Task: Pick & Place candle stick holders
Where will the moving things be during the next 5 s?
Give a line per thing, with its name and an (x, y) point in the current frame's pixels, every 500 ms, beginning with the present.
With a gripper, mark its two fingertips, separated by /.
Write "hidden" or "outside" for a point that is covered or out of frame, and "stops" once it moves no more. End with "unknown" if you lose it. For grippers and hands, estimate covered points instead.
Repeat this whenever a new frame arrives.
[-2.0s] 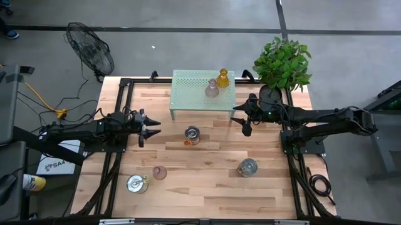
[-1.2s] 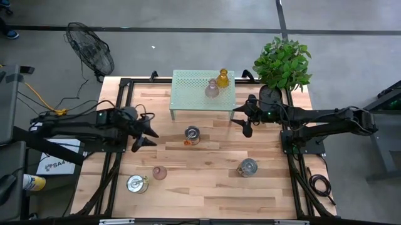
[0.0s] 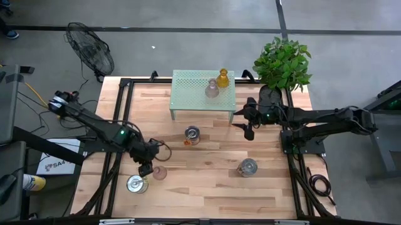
robot's left gripper: (149, 162)/(152, 170) (151, 165)/(155, 171) (152, 168)/(158, 173) (151, 168)/(157, 173) (148, 166)/(155, 171) (149, 164)/(156, 169) (150, 165)/(157, 170) (150, 166)/(157, 170) (151, 166)/(157, 171) (152, 167)/(156, 170) (153, 169)/(154, 169)
robot's right gripper: (231, 124)/(232, 114) (232, 128)/(233, 119) (234, 131)/(234, 122) stops

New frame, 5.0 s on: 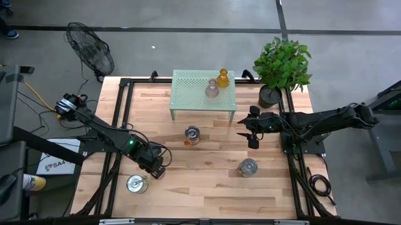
pink glass candle holder: (158, 172) (165, 162) (179, 152) (181, 150) (182, 150) (183, 149) (184, 148) stops
robot's left gripper: (153, 169)/(154, 169) (164, 161)/(164, 161) (173, 151)/(174, 152) (175, 149)/(176, 150) (175, 148)/(176, 149) (176, 146)/(177, 147) (178, 144)/(178, 144) (182, 143)/(182, 144) stops
robot's right gripper: (236, 133)/(237, 123) (235, 136)/(235, 126) (226, 146)/(224, 136) (213, 152)/(210, 142) (194, 156)/(191, 145) (186, 154)/(183, 142) (185, 154)/(182, 143) (183, 154)/(180, 142) (183, 153)/(181, 144) stops

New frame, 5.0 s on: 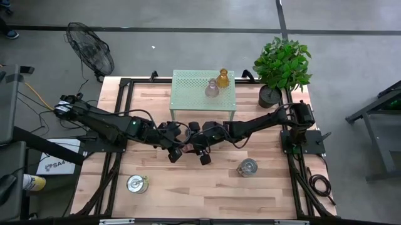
pink glass candle holder: (187, 148) (194, 136) (216, 110) (227, 95) (226, 94) (225, 92) stops
robot's left gripper: (183, 142)/(184, 145) (178, 132)/(179, 135) (163, 120)/(165, 123) (156, 116)/(158, 119) (156, 115)/(159, 117) (160, 110)/(162, 113) stops
robot's right gripper: (184, 152)/(182, 146) (190, 138)/(189, 133) (212, 109)/(212, 104) (223, 91)/(226, 87) (221, 88)/(224, 85) (221, 87)/(224, 84) (219, 88)/(222, 84) (220, 87)/(223, 84) (219, 88)/(222, 85) (219, 89)/(223, 85) (222, 92)/(228, 84)

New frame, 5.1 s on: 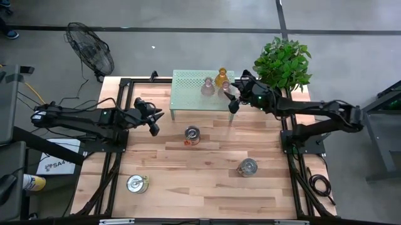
glass jar with silver lid: (137, 184) (137, 184) (137, 184) (137, 184) (137, 184) (137, 184) (137, 184) (137, 184) (138, 183) (144, 180) (149, 176)
robot's left gripper: (162, 109)/(164, 112) (157, 124)/(158, 127) (155, 128)/(156, 131) (147, 142)/(148, 145) (136, 161)/(138, 164) (134, 172)/(135, 175) (134, 173)/(134, 177) (136, 174)/(136, 178) (137, 175)/(137, 176) (138, 175)/(138, 176) (142, 170)/(142, 170)
robot's right gripper: (224, 92)/(230, 84) (228, 99)/(233, 90) (232, 106)/(237, 96) (232, 109)/(237, 100) (233, 111)/(238, 101) (234, 117)/(237, 107) stops

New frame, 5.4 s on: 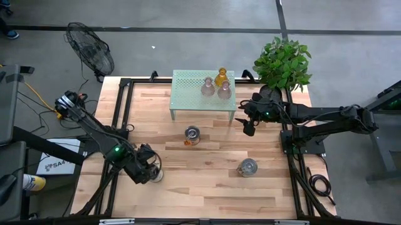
glass jar with silver lid: (154, 173) (155, 168) (155, 167) (155, 167) (155, 166) (156, 165) (158, 157) (161, 146) (166, 121) (173, 94) (182, 73)
robot's left gripper: (149, 165)/(149, 165) (150, 160)/(150, 160) (150, 159)/(150, 159) (150, 159)/(150, 159) (150, 159)/(150, 159) (150, 157)/(150, 157) (152, 151)/(152, 151) (153, 138)/(153, 138) (155, 111)/(155, 111) (165, 82)/(165, 82) (175, 63)/(175, 63)
robot's right gripper: (235, 119)/(238, 108) (236, 119)/(239, 108) (236, 118)/(239, 108) (236, 118)/(239, 108) (236, 118)/(239, 108) (237, 119)/(240, 109) (242, 126)/(243, 115) stops

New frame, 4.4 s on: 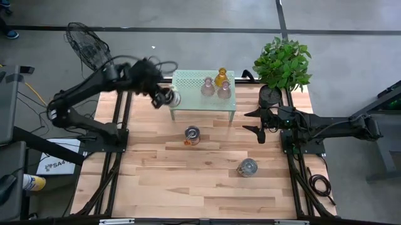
glass jar with silver lid: (171, 98) (180, 77) (188, 70) (194, 69) (194, 72) stops
robot's left gripper: (162, 87)/(162, 87) (173, 65)/(173, 65) (184, 58)/(184, 58) (191, 57)/(191, 57) (195, 64)/(195, 64) (194, 63)/(194, 63) (182, 63)/(182, 63) (170, 78)/(170, 78) (165, 103)/(165, 103) (167, 128)/(167, 128) (171, 129)/(171, 129)
robot's right gripper: (242, 126)/(244, 115) (242, 125)/(244, 115) (242, 125)/(244, 115) (242, 124)/(245, 115) (242, 124)/(245, 115) (243, 125)/(245, 115) (243, 125)/(245, 115) (243, 125)/(245, 115) (243, 126)/(245, 117) (247, 128)/(249, 118) (247, 136)/(248, 127)

